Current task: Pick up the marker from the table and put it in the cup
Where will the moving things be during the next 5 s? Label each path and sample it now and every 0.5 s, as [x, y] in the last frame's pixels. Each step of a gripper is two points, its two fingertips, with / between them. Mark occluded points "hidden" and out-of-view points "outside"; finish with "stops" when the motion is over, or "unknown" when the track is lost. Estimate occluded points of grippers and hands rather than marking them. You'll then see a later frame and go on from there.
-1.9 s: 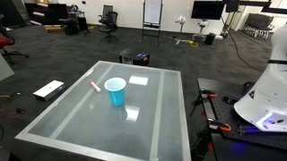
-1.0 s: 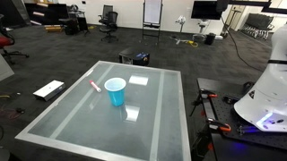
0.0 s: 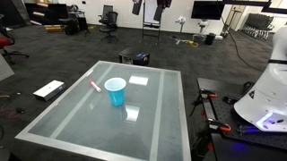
gripper: [154, 20]/[135, 14] [137, 29]/[118, 26] [128, 40]/[110, 39] [128, 39]/[109, 38] [120, 44]/[102, 44] [113, 50]/[96, 51] [115, 60]/[98, 62] [114, 68]/[98, 71] [111, 72]/[95, 75] [108, 74]/[93, 78] [106, 77]/[91, 81]

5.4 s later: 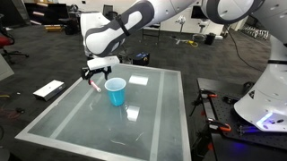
red and white marker: [95, 86] [95, 86] [95, 85] [98, 84] [94, 77] [94, 69] [100, 63] [105, 57] [105, 57] [103, 59] [102, 61]
gripper: [105, 79]/[90, 83] [106, 82]/[92, 87] [104, 86]/[95, 89] [100, 86]/[97, 88] [97, 82]/[93, 83] [90, 65]/[86, 66] [96, 55]/[92, 55] [106, 53]/[102, 54] [110, 58]/[106, 58] [106, 62]/[102, 62] [107, 62]/[103, 62]

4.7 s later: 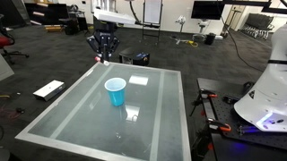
red and white marker: [102, 61] [102, 62] [99, 60] [98, 55] [101, 50] [108, 50] [112, 51] [113, 50] [113, 48] [119, 48] [123, 51]
gripper: [106, 62]/[102, 62] [107, 62]/[103, 63] [103, 61]/[98, 61] [102, 55]/[98, 54] [106, 49]/[101, 47] [112, 48]/[107, 47] [116, 50]/[111, 48] [113, 48]/[108, 46] [113, 45]/[108, 43] [122, 41]/[117, 40] [125, 45]/[120, 44]

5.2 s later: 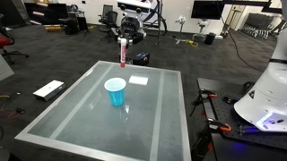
red and white marker: [123, 53] [123, 61] [123, 67] [121, 71] [120, 74] [118, 77] [117, 85] [115, 90] stops
gripper: [126, 48]/[120, 47] [125, 56]/[121, 55] [125, 62]/[120, 62] [123, 67]/[119, 66] [122, 71]/[117, 70] [120, 73]/[116, 72] [118, 77]/[114, 76] [122, 77]/[108, 74] [123, 72]/[104, 68] [121, 65]/[100, 59] [123, 62]/[101, 53]

